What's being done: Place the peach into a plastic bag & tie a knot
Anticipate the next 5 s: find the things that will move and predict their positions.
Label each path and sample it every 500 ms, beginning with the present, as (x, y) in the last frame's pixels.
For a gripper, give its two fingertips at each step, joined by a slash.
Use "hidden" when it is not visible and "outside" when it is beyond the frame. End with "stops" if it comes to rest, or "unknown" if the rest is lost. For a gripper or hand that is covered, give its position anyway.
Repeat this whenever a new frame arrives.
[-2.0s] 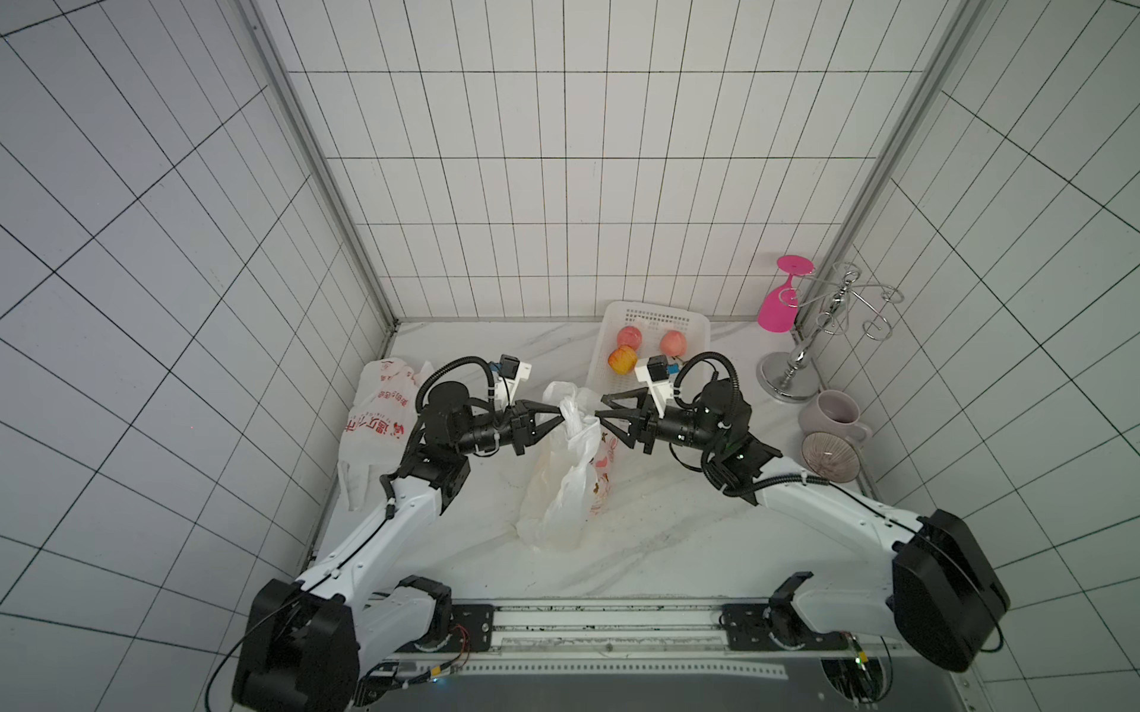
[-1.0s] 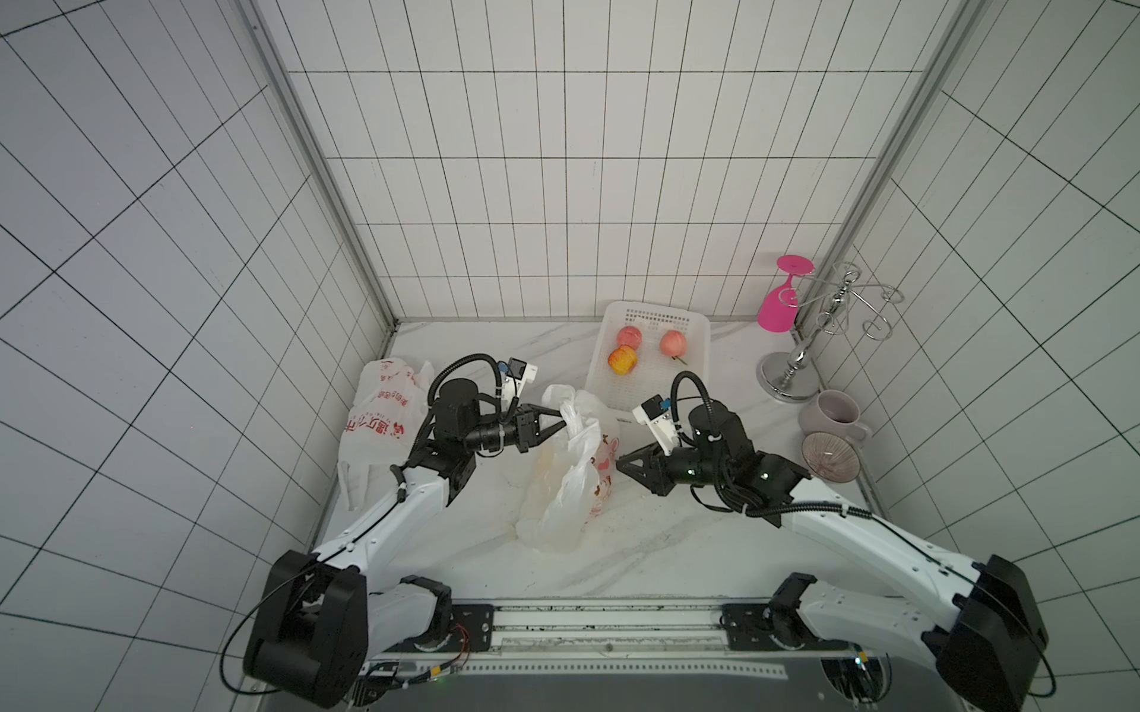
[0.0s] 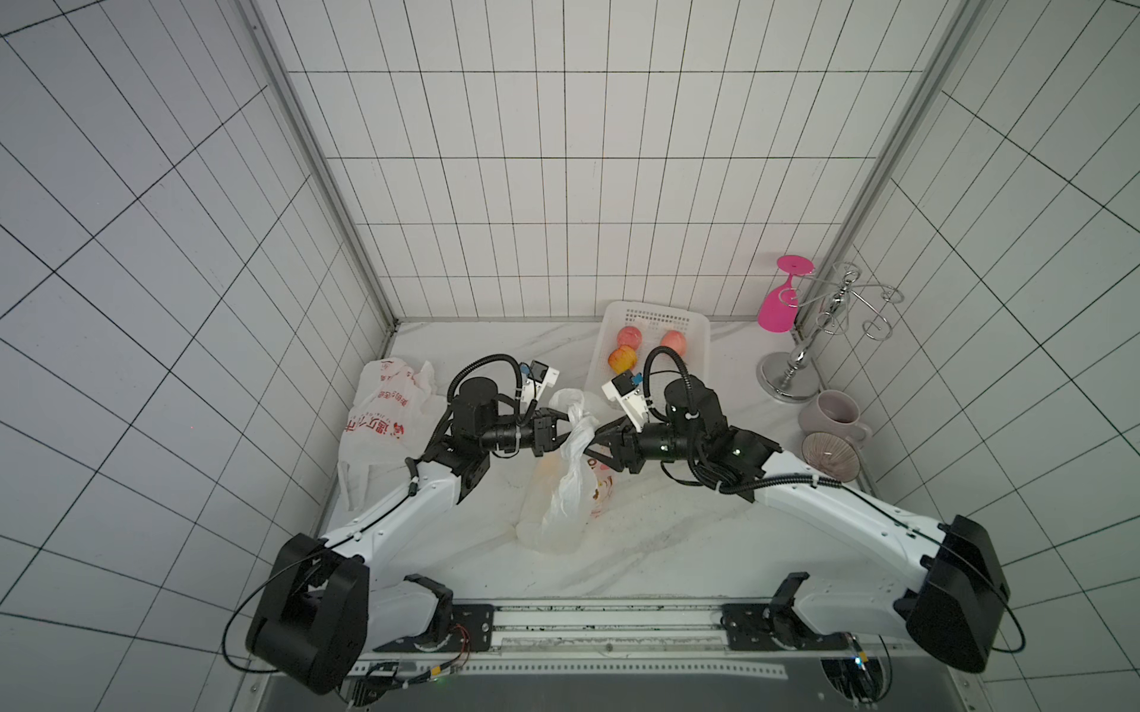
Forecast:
knotted white plastic bag: (563, 481) (571, 478) (583, 475) (590, 477) (601, 471) (622, 470) (632, 470) (642, 466) (723, 463) (769, 454) (762, 441)
robot's left gripper: (590, 426)/(590, 426) (590, 426)/(590, 426) (577, 411)/(577, 411) (558, 413)/(558, 413) (524, 423)/(524, 423) (524, 433)/(524, 433) (546, 424)/(559, 426) (514, 365)/(536, 364) (483, 369)/(507, 364) (443, 405)/(481, 394) (424, 467)/(455, 453)
robot's right gripper: (579, 448)/(588, 439) (585, 441)/(585, 440) (613, 430)/(613, 430) (637, 450)/(637, 450) (687, 447)/(688, 446) (710, 446)/(710, 446) (711, 461)/(742, 461) (655, 461)/(669, 455) (768, 460)/(768, 460) (765, 427)/(793, 438) (711, 404)/(746, 406)

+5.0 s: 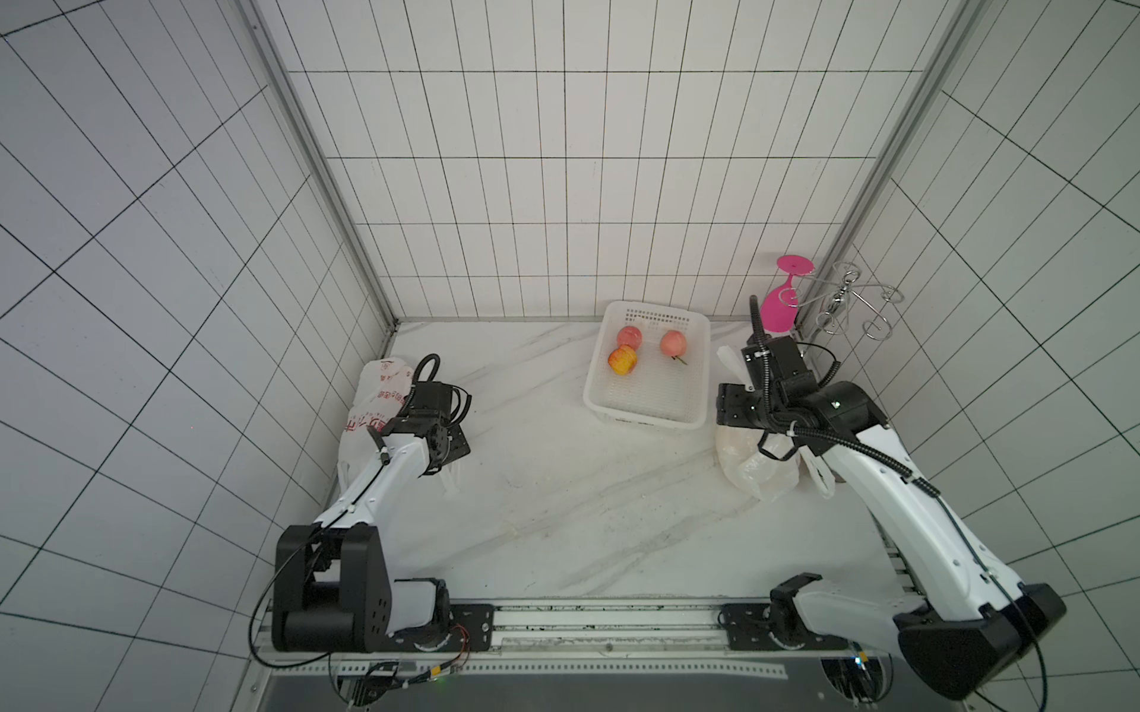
white plastic bag with red lettering: (379, 427) (410, 427) (477, 449) (506, 442) (520, 429) (555, 440) (611, 470) (633, 470) (634, 467) (617, 459) (582, 445)
robot's left gripper: (422, 464)/(455, 449) (494, 429)/(494, 429) (542, 407)/(543, 406) (550, 396)/(552, 395) (551, 370)/(553, 369) (509, 339)/(530, 332) (529, 351)/(564, 380) (604, 407)/(632, 457) (621, 411)/(646, 453) (589, 401)/(589, 401) (562, 385)/(562, 385)
robot's right gripper: (719, 403)/(755, 406) (601, 439)/(624, 431) (558, 443)/(583, 414) (546, 443)/(569, 419) (535, 405)/(557, 394) (583, 392)/(584, 392) (603, 419)/(603, 419) (607, 410)/(608, 410) (604, 411)/(604, 411) (599, 400)/(599, 400) (586, 388)/(590, 388)

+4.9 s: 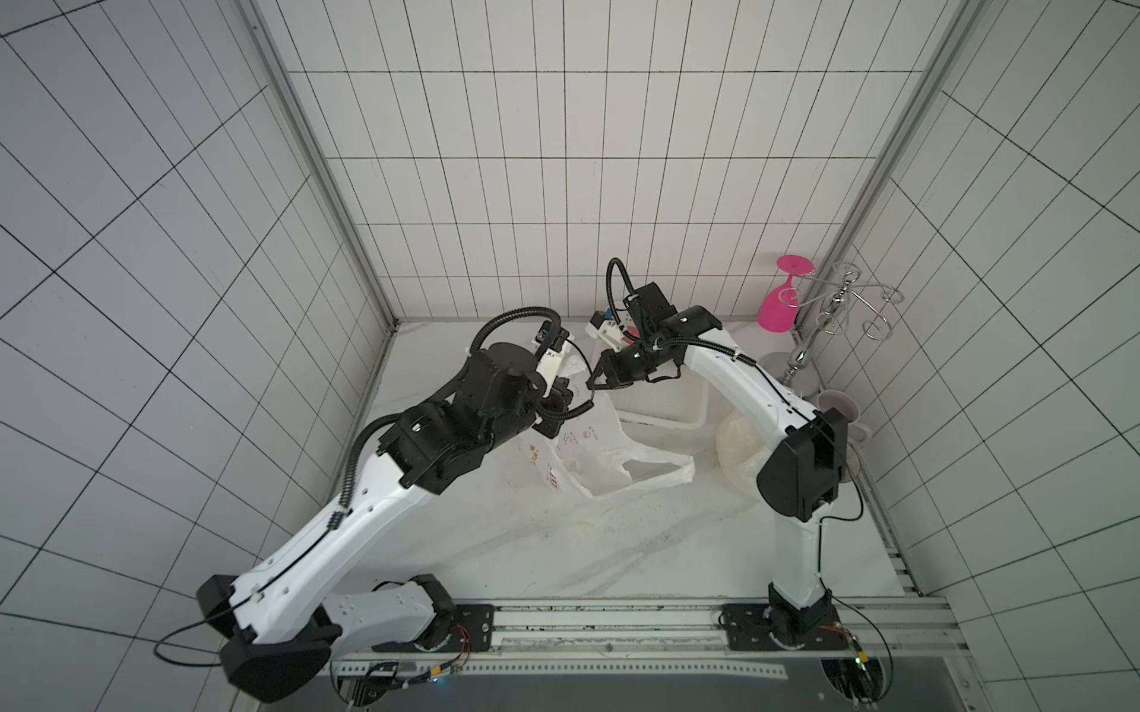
white plastic bag with red lettering: (588, 447) (547, 437) (572, 413) (565, 411) (564, 412) (561, 417) (554, 427) (541, 433) stops
yellow-red peach: hidden (622, 360) (622, 360) (621, 359) (619, 347) (629, 304) hidden hidden hidden hidden hidden
pink peach: (629, 338) (629, 338) (629, 338) hidden hidden (625, 340) (625, 340) (625, 340) (625, 340) hidden (622, 306)
robot's left gripper: (565, 383)/(565, 383) (545, 371)/(545, 371) (537, 334)/(537, 334) (542, 344)/(542, 344) (542, 348)/(542, 348) (546, 338)/(546, 338) (542, 339)/(542, 339) (515, 345)/(515, 345) (527, 347)/(527, 347) (537, 353)/(537, 353) (548, 339)/(548, 339)
robot's right gripper: (589, 386)/(590, 386) (609, 326)/(625, 333) (627, 366)/(658, 376) (611, 351)/(635, 358) (614, 340)/(633, 346) (593, 335)/(613, 334) (553, 394)/(585, 391) (626, 333)/(655, 341) (617, 343)/(646, 347) (618, 332)/(635, 335) (598, 325)/(614, 325)

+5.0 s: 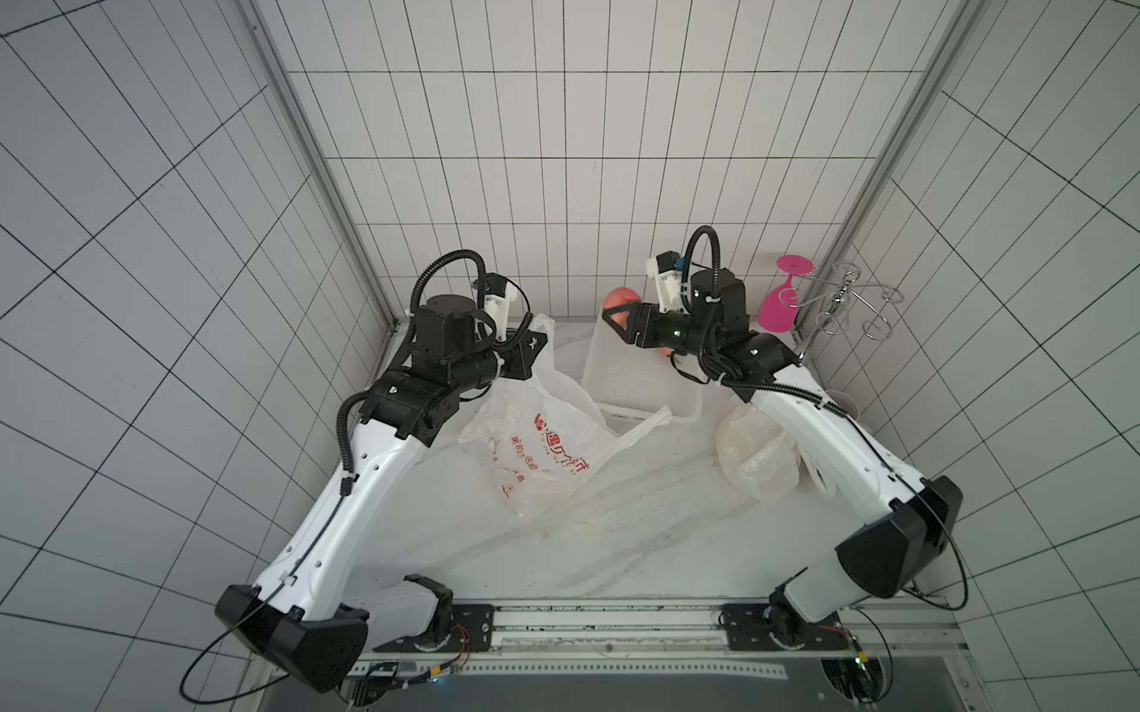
white plastic bag with red lettering: (541, 434) (537, 433) (534, 433) (543, 438) (548, 440) (547, 441) (545, 449) (547, 455) (553, 468) (543, 467) (540, 468)
pink peach with stem: (668, 344) hidden hidden hidden hidden hidden (583, 409) (584, 431) hidden hidden hidden
robot's left gripper: (547, 339)/(547, 339) (555, 342)/(555, 342) (531, 339)/(531, 339) (550, 351)/(550, 351) (566, 360)/(566, 360) (566, 354)/(566, 354) (569, 357)/(569, 357) (567, 355)/(567, 355) (563, 360)/(563, 360) (535, 356)/(535, 356) (531, 353)/(531, 353)
robot's right gripper: (605, 315)/(622, 316) (543, 413)/(565, 412) (607, 365)/(636, 367) (661, 356)/(694, 359) (662, 343)/(686, 347) (642, 318)/(664, 324) (566, 423)/(585, 422) (566, 453)/(586, 453) (556, 478)/(579, 479) (597, 444)/(634, 441) (669, 433)/(708, 451)

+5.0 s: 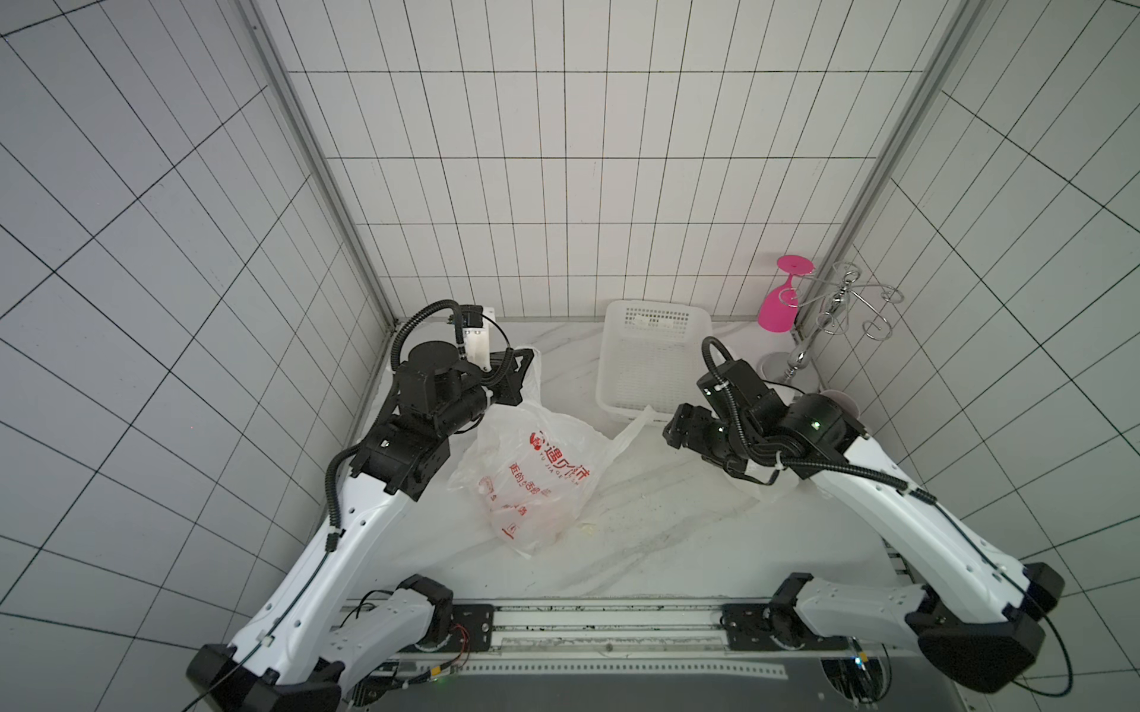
white plastic bag with red lettering: (540, 468) (540, 466) (541, 454) (598, 410) (626, 428) (629, 425) (629, 425) (628, 426) (627, 429) (628, 430) (637, 436)
robot's left gripper: (531, 353)/(531, 353) (536, 355)/(536, 355) (519, 338)/(519, 338) (537, 364)/(537, 364) (576, 367)/(576, 367) (595, 356)/(595, 356) (602, 360)/(602, 360) (600, 359)/(600, 359) (596, 364)/(604, 368) (574, 361)/(607, 391) (594, 363)/(617, 391)
robot's right gripper: (667, 432)/(706, 451) (634, 411)/(662, 431) (648, 403)/(649, 403) (687, 345)/(688, 345) (720, 373)/(751, 378) (676, 358)/(702, 349) (602, 361)/(613, 352) (597, 376)/(609, 364) (588, 352)/(588, 352) (598, 344)/(599, 344) (592, 357)/(592, 356)

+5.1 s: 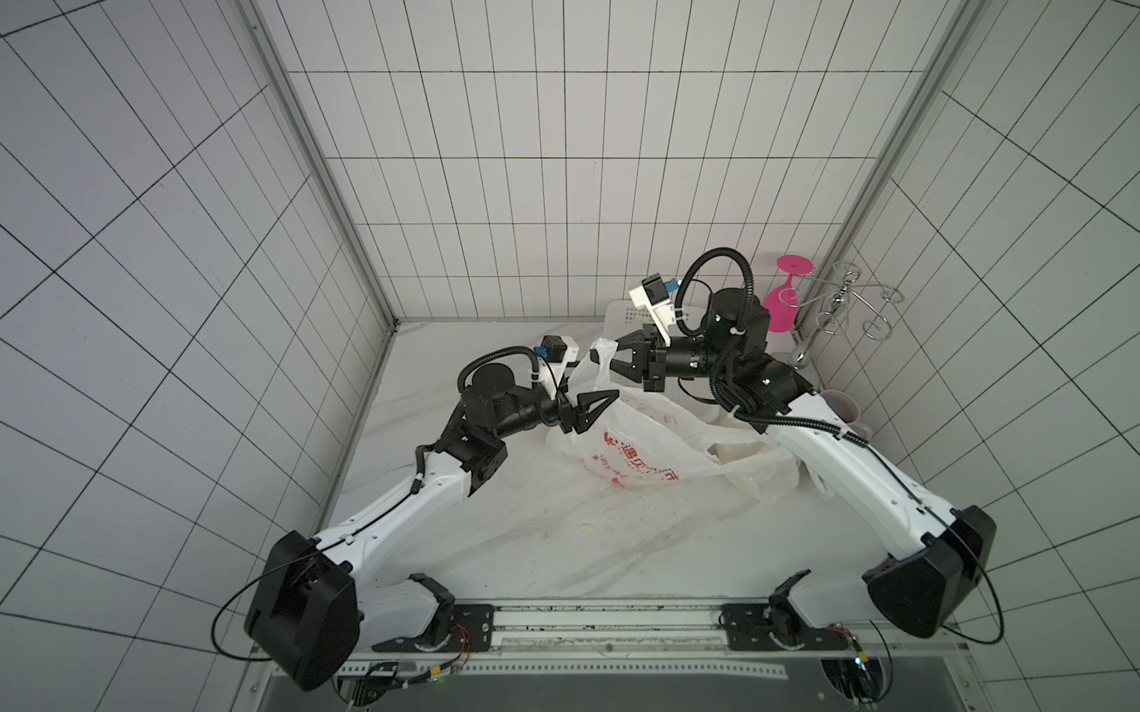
white plastic bag with red lettering: (639, 438) (635, 435) (630, 431) (614, 426) (603, 429) (595, 431) (593, 433) (611, 462) stops
robot's left gripper: (597, 366)/(617, 392) (607, 363)/(620, 383) (610, 373)/(610, 373) (574, 360)/(574, 360) (563, 373)/(563, 373) (567, 379)/(567, 379) (558, 377)/(558, 377) (576, 408)/(576, 408) (576, 420)/(576, 420) stops
robot's right gripper: (592, 354)/(592, 354) (586, 351)/(586, 351) (601, 341)/(602, 337) (723, 379)/(747, 374) (685, 396)/(704, 400) (657, 388)/(671, 384) (662, 382)/(662, 382) (652, 397)/(652, 397) (611, 420)/(619, 414) (653, 392)/(670, 384) (655, 417)/(672, 406)

